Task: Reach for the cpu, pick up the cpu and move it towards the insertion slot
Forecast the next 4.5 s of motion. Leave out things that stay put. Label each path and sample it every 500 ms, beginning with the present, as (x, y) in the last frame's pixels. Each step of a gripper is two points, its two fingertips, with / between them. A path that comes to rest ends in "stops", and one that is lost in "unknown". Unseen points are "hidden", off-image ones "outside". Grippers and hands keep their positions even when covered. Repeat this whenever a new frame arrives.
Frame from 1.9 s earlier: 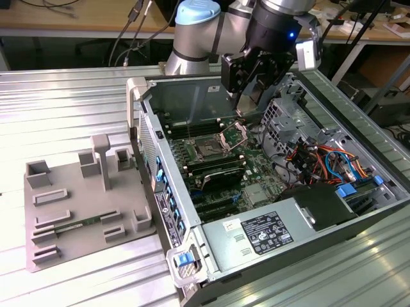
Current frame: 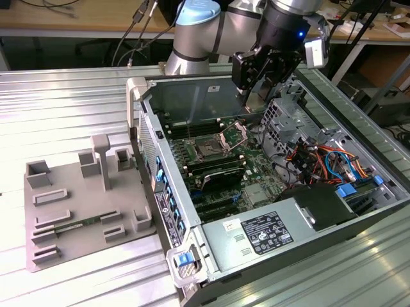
gripper: (260, 99)/(242, 103) (263, 98)/(245, 102) (265, 98)/(247, 101) (266, 97)/(249, 100) (267, 97)/(251, 100) (268, 96)/(251, 99) (266, 95)/(250, 98) (262, 95)/(246, 98) (260, 95)/(243, 98) (259, 96)/(242, 98)

